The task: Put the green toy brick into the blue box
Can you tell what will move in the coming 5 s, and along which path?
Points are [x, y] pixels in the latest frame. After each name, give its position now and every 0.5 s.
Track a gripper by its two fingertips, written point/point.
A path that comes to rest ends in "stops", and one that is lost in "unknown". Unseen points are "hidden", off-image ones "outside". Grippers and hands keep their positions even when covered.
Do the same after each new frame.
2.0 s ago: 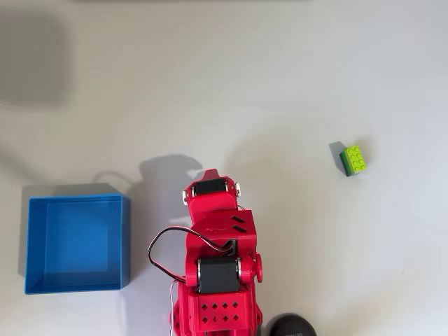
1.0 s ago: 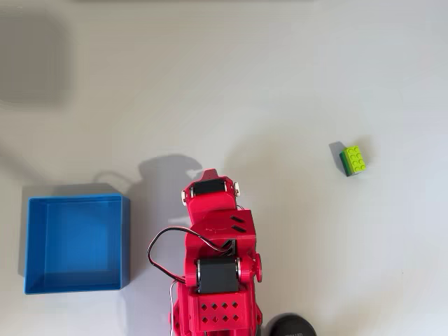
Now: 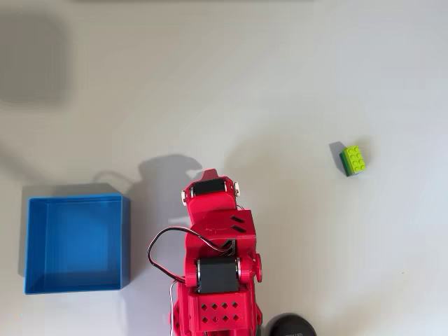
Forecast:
red robot gripper: [210, 170]/[211, 178] [210, 170]/[211, 178] [228, 152]/[228, 162] [246, 134]/[245, 147] [322, 138]/[309, 163] [360, 153]/[336, 178] [364, 149]/[340, 172] [364, 144]/[343, 168] [360, 149]/[343, 169] [350, 151]/[340, 165] [338, 144]/[330, 158]

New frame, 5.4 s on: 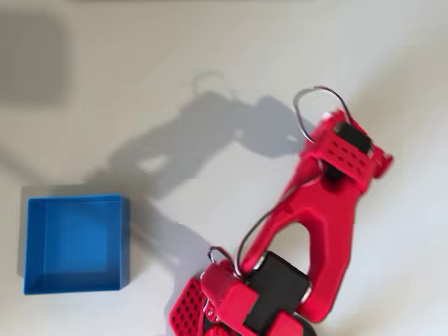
red robot gripper: [329, 138]/[322, 152] [251, 104]/[250, 119] [145, 132]/[151, 146] [73, 201]/[86, 212] [53, 229]/[68, 237] [54, 226]/[69, 233] [43, 220]/[68, 232] [58, 195]/[86, 212] [118, 143]/[132, 164] [200, 155]/[202, 167] [200, 174]/[202, 182]

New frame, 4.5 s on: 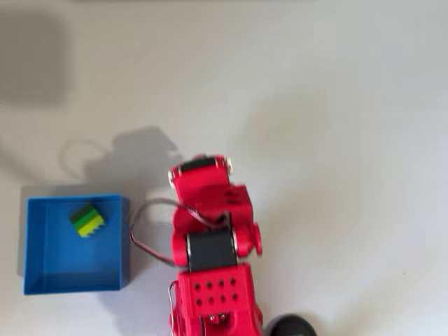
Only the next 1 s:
red robot gripper: [200, 155]/[202, 167] [200, 174]/[202, 182] [201, 172]/[202, 180]

